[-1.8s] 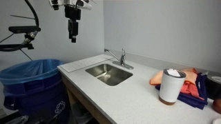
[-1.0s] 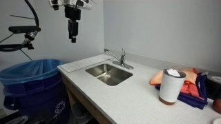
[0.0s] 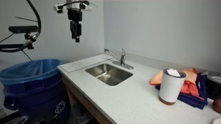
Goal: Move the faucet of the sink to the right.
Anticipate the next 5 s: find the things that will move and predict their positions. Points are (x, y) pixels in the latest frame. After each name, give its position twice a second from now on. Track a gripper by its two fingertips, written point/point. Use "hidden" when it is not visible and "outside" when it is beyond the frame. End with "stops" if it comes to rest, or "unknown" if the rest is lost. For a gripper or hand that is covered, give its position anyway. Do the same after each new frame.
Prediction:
gripper: (78, 42)/(74, 39) (92, 40)/(86, 38) (102, 39)/(94, 38) (102, 40)/(94, 38) (101, 40)/(94, 39) (103, 42)/(95, 40) (108, 44)/(101, 41) (110, 47)/(103, 44) (110, 49)/(104, 47) (113, 52)/(107, 51) (113, 53)/(106, 53)

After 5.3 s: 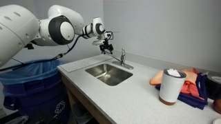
chrome faucet spout: (113, 56) (113, 57) (113, 57) (115, 58) (118, 59) stops
gripper: (112, 54)/(105, 54) (112, 56)/(106, 56) (113, 57)/(106, 57) (114, 57)/(108, 58) (118, 59)/(111, 59) (119, 52)/(112, 53) (121, 48)/(114, 49) (124, 52)/(117, 53) (123, 58)/(115, 58) (118, 61)/(111, 61) (116, 61)/(109, 60)

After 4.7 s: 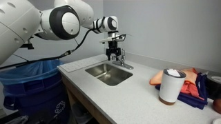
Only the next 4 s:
gripper: (117, 61)/(110, 61) (115, 60)/(108, 60) (116, 56)/(109, 56) (119, 44)/(111, 45) (120, 38)/(110, 40) (117, 40)/(107, 40) (116, 44)/(105, 42) stops

